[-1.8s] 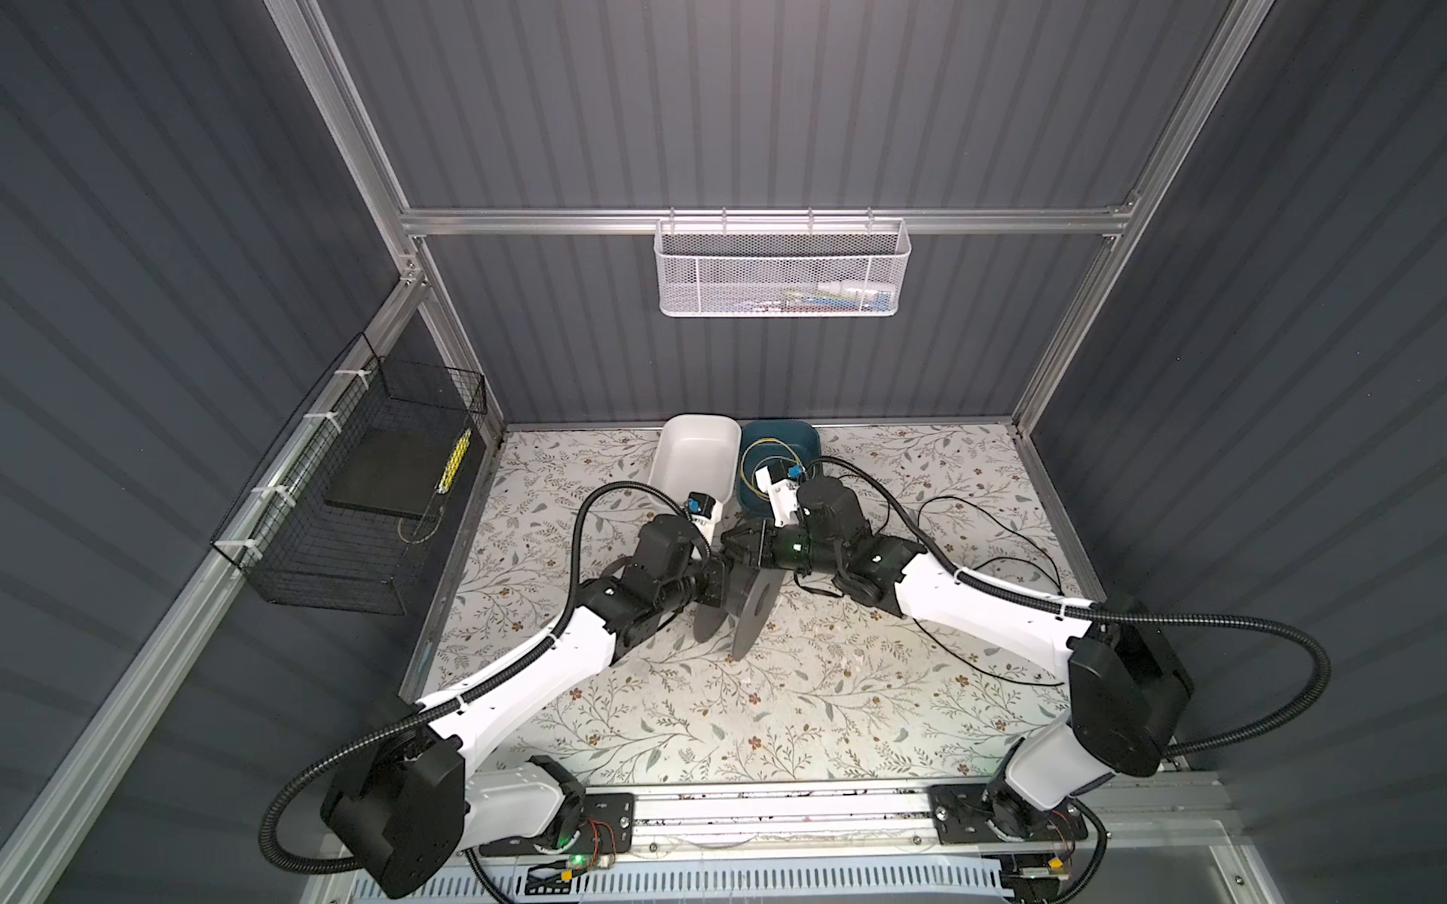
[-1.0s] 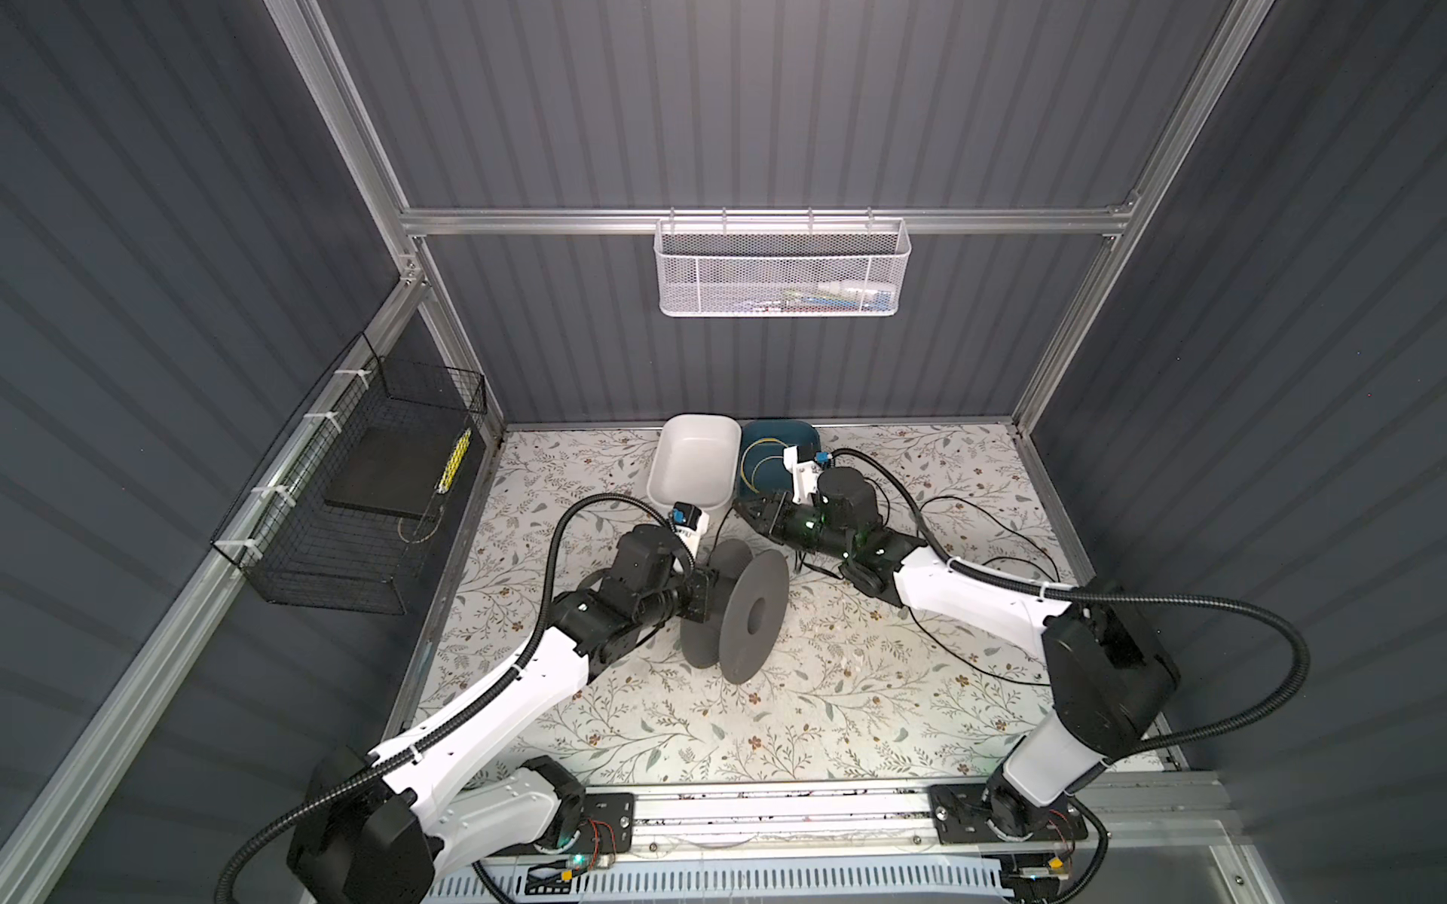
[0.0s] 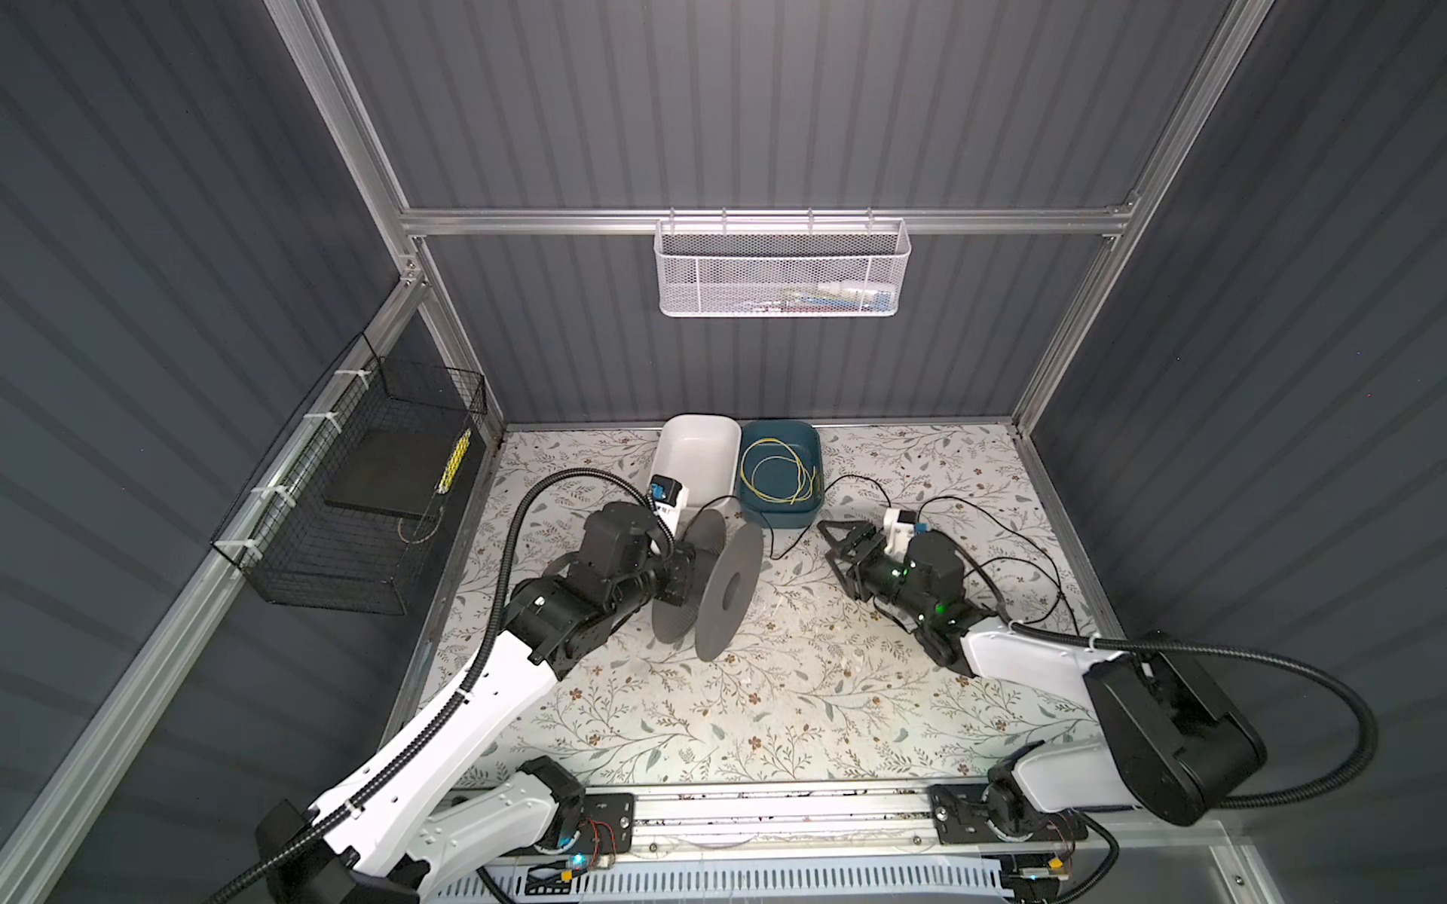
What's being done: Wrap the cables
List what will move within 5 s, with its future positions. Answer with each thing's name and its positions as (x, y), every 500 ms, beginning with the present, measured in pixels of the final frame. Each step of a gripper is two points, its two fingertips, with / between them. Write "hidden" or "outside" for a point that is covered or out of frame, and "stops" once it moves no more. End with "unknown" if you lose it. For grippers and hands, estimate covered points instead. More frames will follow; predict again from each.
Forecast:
grey cable spool: (710, 581) (701, 578) (690, 576) (673, 578) (661, 586) (643, 594) (617, 603) (606, 603) (647, 543) (703, 457) (729, 428)
black cable: (934, 558) (930, 558) (924, 556) (913, 546) (902, 532) (912, 527) (927, 527) (932, 527) (928, 553) (934, 569) (940, 572)
robot's left gripper: (690, 548)/(692, 549) (682, 543)/(685, 545) (679, 537)/(681, 539) (652, 540)/(655, 542) (637, 552)/(640, 554) (620, 556)/(623, 558) (596, 569)/(599, 570) (586, 565)/(589, 566) (617, 510)/(620, 511) (674, 416)/(678, 417) (695, 382)/(698, 382)
robot's right gripper: (819, 523)/(825, 549) (780, 510)/(768, 551) (765, 507)/(749, 542) (819, 451)/(814, 458) (859, 364)/(850, 375) (906, 339)/(899, 347) (979, 337)/(976, 342) (982, 336)/(982, 336) (917, 433)/(917, 433) (866, 493)/(866, 493) (845, 521)/(845, 521)

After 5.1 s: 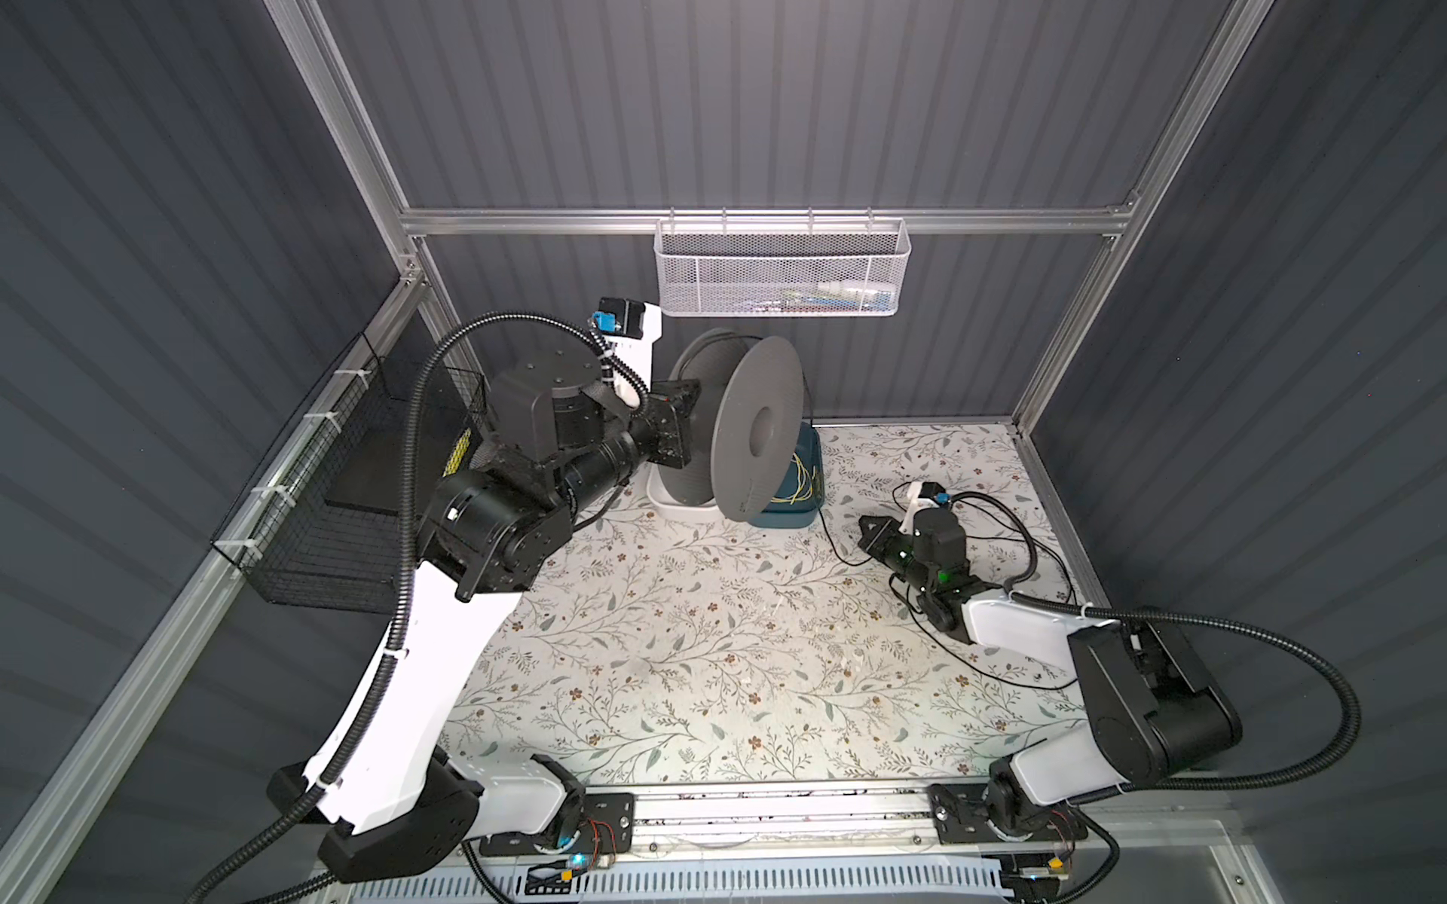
grey cable spool: (732, 425) (701, 416) (660, 416) (639, 464) (593, 517) (558, 548) (573, 572) (617, 592) (710, 524) (739, 411) (653, 414)
black cable: (941, 572) (937, 574) (924, 582) (934, 567) (943, 546) (945, 527) (940, 527) (932, 539) (945, 556) (916, 570) (889, 576)
robot's left gripper: (694, 386)/(698, 387) (654, 369)/(658, 369) (648, 399)/(651, 399) (637, 451)/(639, 452) (572, 510)/(575, 511) (540, 539)/(543, 539) (566, 551)/(569, 552) (618, 554)/(621, 556) (689, 482)/(691, 484) (693, 373)/(697, 374) (639, 382)/(642, 382)
robot's right gripper: (863, 516)/(863, 516) (846, 540)/(846, 540) (843, 506)/(843, 506) (903, 423)/(903, 423) (967, 354)/(968, 354) (1021, 321)/(1022, 322) (987, 354)/(987, 354) (993, 408)/(993, 408) (975, 447)/(975, 447) (887, 503)/(887, 503) (855, 499)/(855, 499)

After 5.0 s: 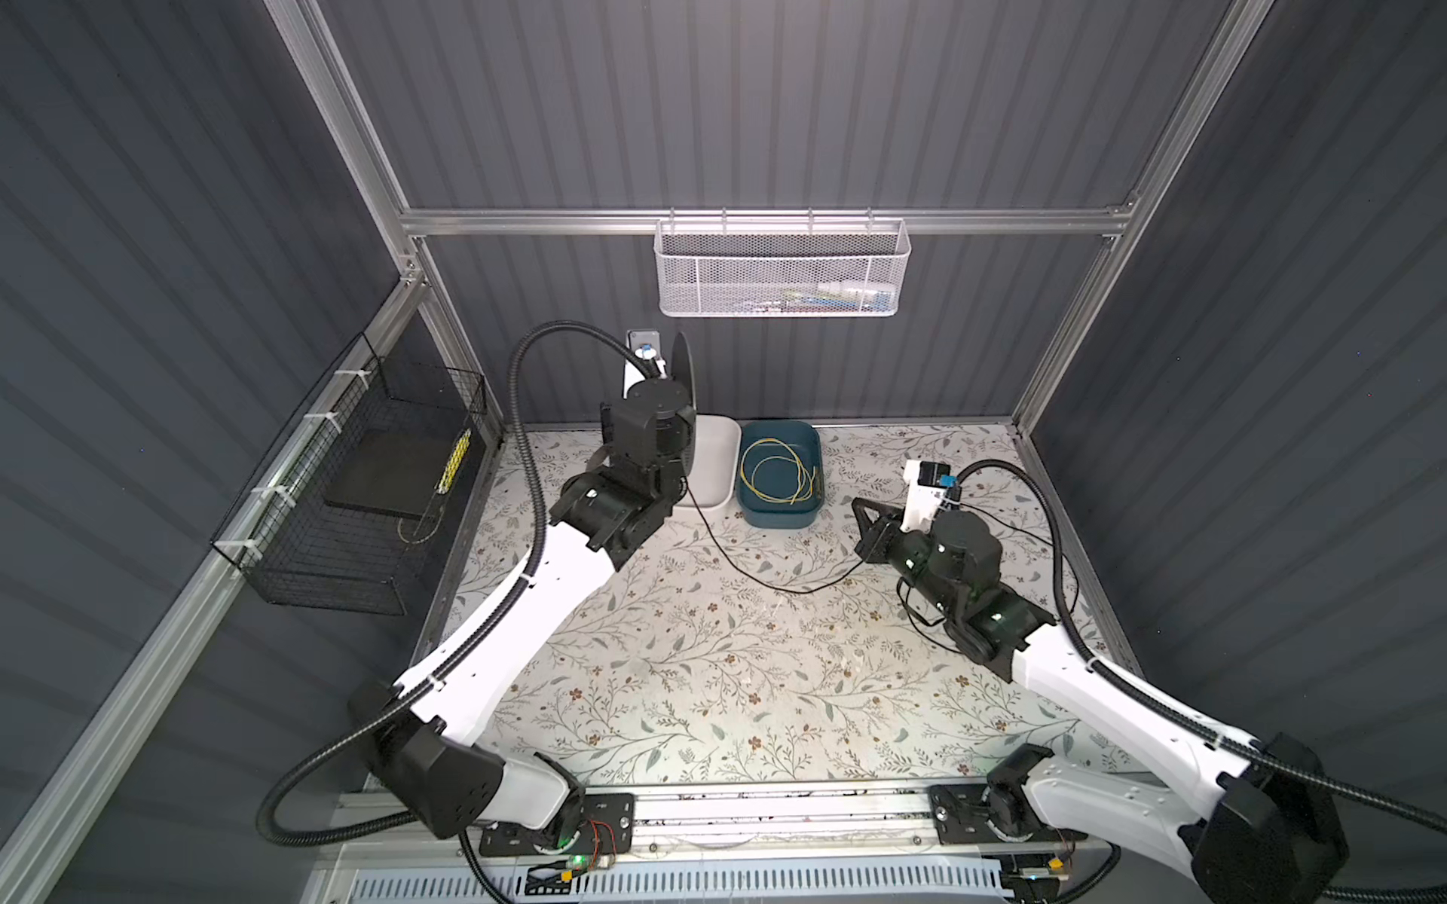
grey cable spool: (653, 414) (650, 453) (639, 478) (625, 507) (617, 545) (617, 581) (650, 538) (709, 462) (673, 400) (644, 434) (640, 479)
black cable: (889, 576) (902, 576) (924, 553) (950, 523) (964, 502) (956, 498) (939, 511) (911, 543) (883, 566) (903, 577) (920, 569)
robot's left gripper: (639, 382)/(642, 382) (632, 425)/(634, 426) (631, 454)/(634, 454) (616, 494)/(619, 495) (598, 515)/(600, 515) (623, 535)/(626, 537) (636, 511)/(639, 513) (689, 417)/(692, 418) (628, 360)/(632, 359) (616, 405)/(619, 405) (621, 454)/(624, 455)
robot's right gripper: (855, 499)/(855, 499) (883, 463)/(883, 463) (949, 431)/(949, 431) (1010, 348)/(1011, 350) (1067, 344)/(1068, 347) (1016, 350)/(1016, 350) (997, 412)/(997, 412) (914, 501)/(914, 501) (851, 534)/(851, 534) (876, 471)/(877, 471) (899, 446)/(899, 446)

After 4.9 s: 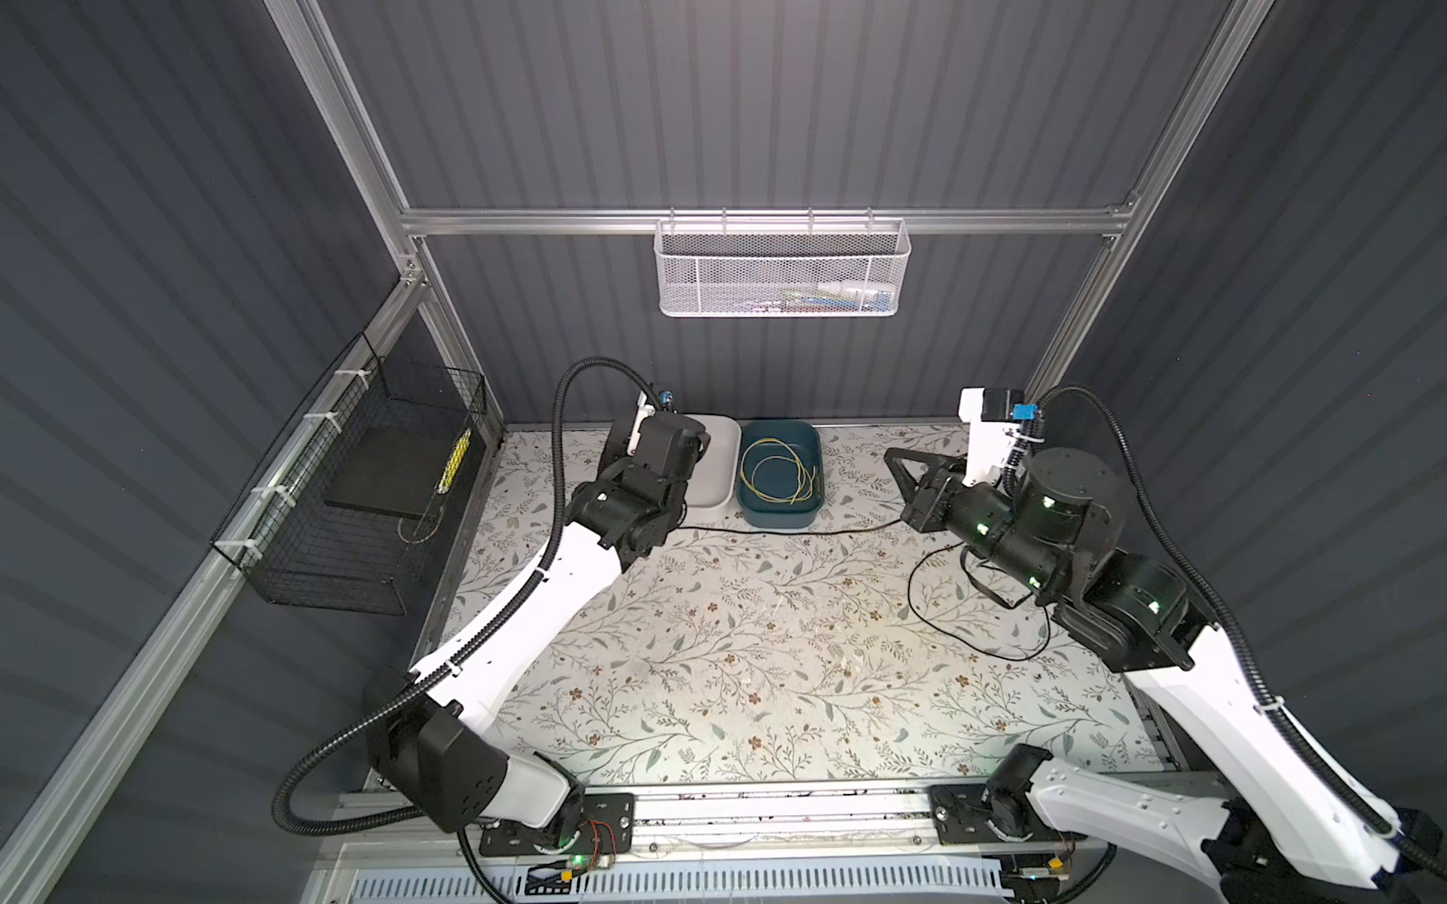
grey cable spool: (644, 466) (624, 533) (615, 572) (590, 589) (568, 598) (583, 608) (628, 598) (701, 499) (669, 432) (631, 447) (640, 490)
black cable: (918, 574) (927, 549) (927, 527) (931, 483) (928, 476) (923, 482) (921, 507) (909, 545) (863, 567) (848, 572) (893, 549)
robot's left gripper: (624, 444)/(627, 445) (617, 496)/(620, 497) (612, 537)/(614, 538) (590, 552)/(593, 554) (565, 558)/(567, 560) (581, 560)/(584, 562) (613, 559)/(616, 561) (667, 459)/(671, 460) (634, 386)/(637, 386) (608, 412)/(611, 411) (624, 470)/(627, 470)
robot's right gripper: (891, 452)/(892, 452) (903, 415)/(903, 415) (926, 381)/(927, 382) (971, 326)/(972, 328) (988, 317)/(988, 318) (964, 328)/(964, 329) (946, 377)/(946, 377) (910, 484)/(910, 484) (833, 546)/(833, 546) (810, 516)/(810, 516) (833, 442)/(833, 442)

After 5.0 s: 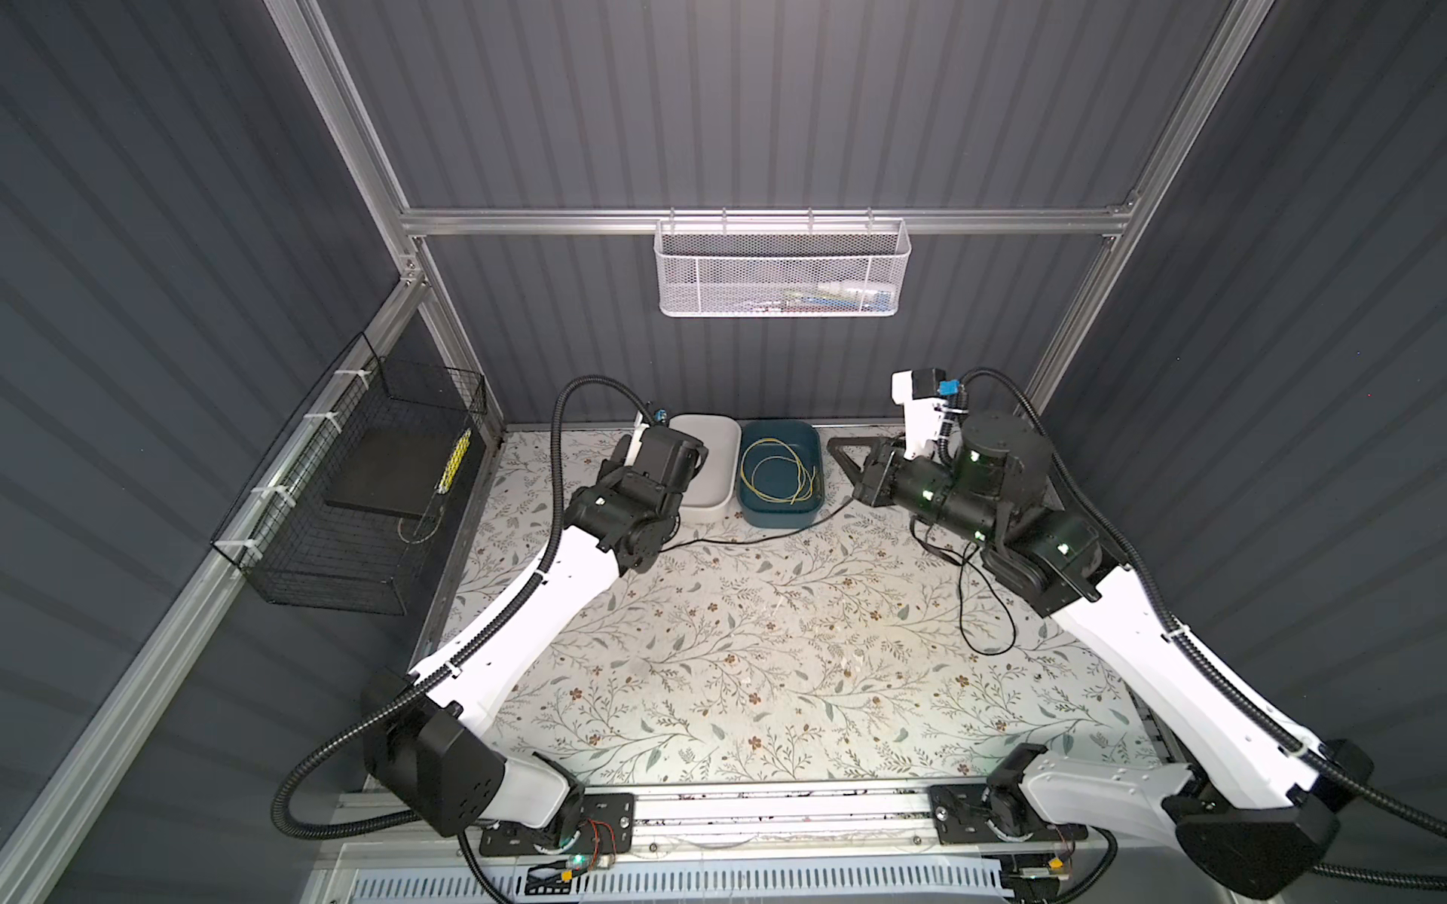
grey cable spool: (640, 490) (635, 560) (635, 580) (600, 603) (605, 591) (610, 579) (631, 583) (658, 497) (676, 407) (667, 471) (659, 535)
black cable: (893, 549) (913, 513) (914, 487) (898, 457) (887, 458) (877, 460) (871, 459) (855, 504) (837, 549) (844, 525) (852, 500)
robot's left gripper: (624, 470)/(627, 470) (634, 524)/(637, 525) (627, 536)/(630, 537) (593, 564)/(596, 566) (583, 554)/(587, 555) (587, 532)/(590, 533) (616, 536)/(619, 537) (620, 453)/(624, 454) (634, 379)/(637, 378) (625, 396)/(628, 395) (639, 466)/(642, 466)
robot's right gripper: (833, 442)/(833, 442) (867, 377)/(867, 377) (890, 352)/(890, 352) (964, 318)/(965, 320) (961, 329)/(961, 329) (950, 357)/(950, 357) (941, 360)/(941, 360) (905, 476)/(905, 476) (817, 543)/(817, 543) (829, 526)/(829, 526) (856, 440)/(856, 440)

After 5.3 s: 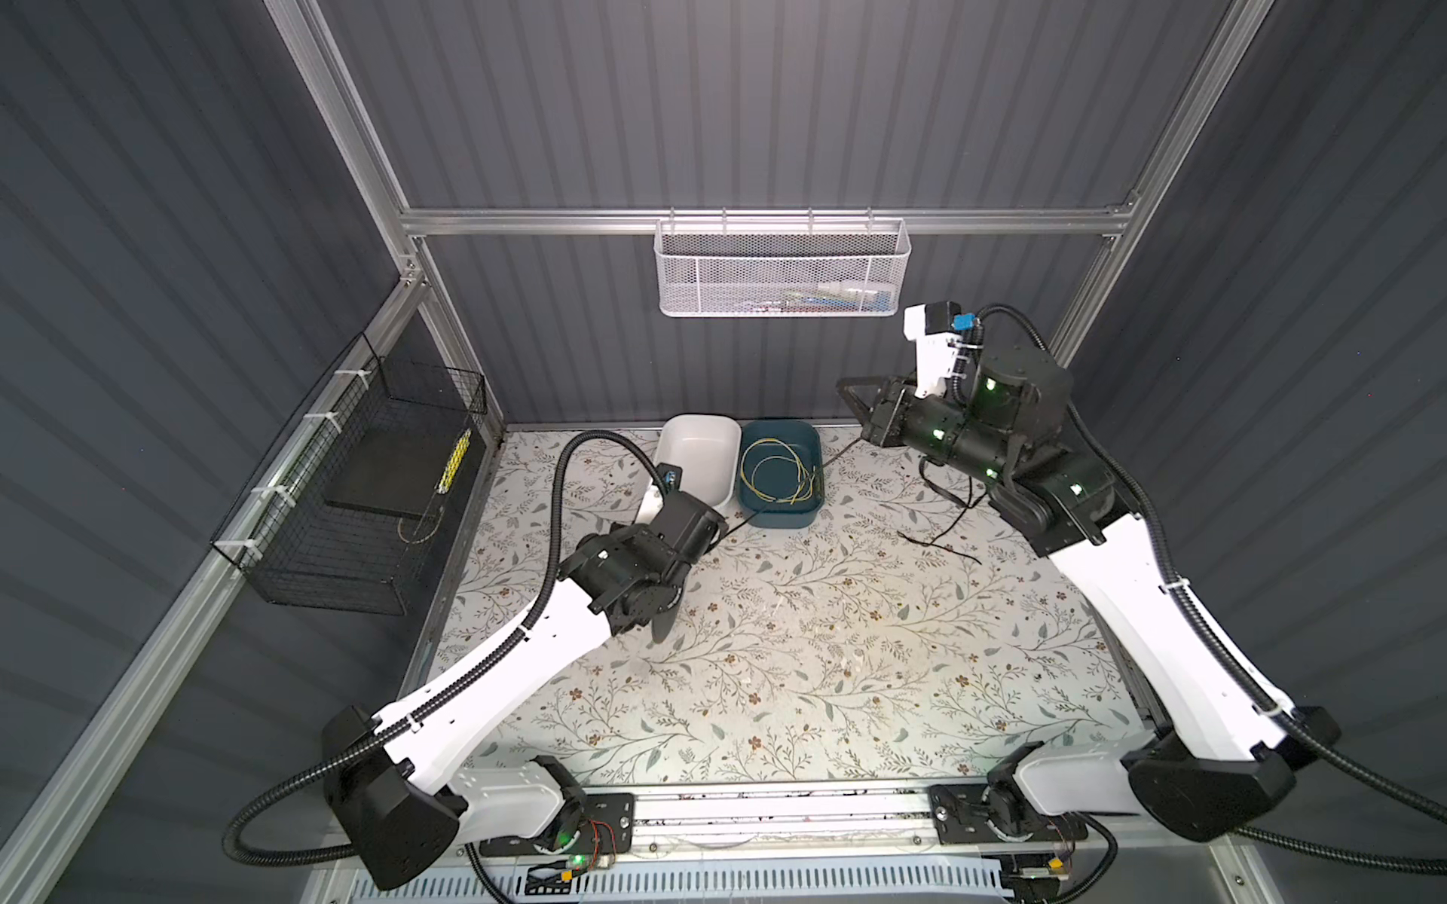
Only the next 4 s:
grey cable spool: (653, 574) (669, 610) (642, 632) (629, 635) (649, 594) (707, 503) (725, 450) (688, 488) (675, 539)
black cable: (857, 486) (866, 475) (866, 458) (862, 462) (855, 487) (845, 529) (831, 561) (812, 586) (800, 592)
robot's left gripper: (639, 534)/(642, 535) (655, 569)/(658, 570) (636, 594)/(639, 594) (619, 584)/(622, 585) (621, 556)/(624, 557) (666, 456)/(669, 457) (680, 403)/(684, 403) (673, 445)/(676, 445) (658, 509)/(661, 509)
robot's right gripper: (842, 383)/(842, 383) (858, 360)/(858, 360) (928, 326)/(929, 327) (947, 334)/(948, 335) (933, 399)/(933, 399) (888, 506)/(888, 506) (840, 562)/(840, 562) (857, 553)/(857, 553) (821, 538)/(821, 538)

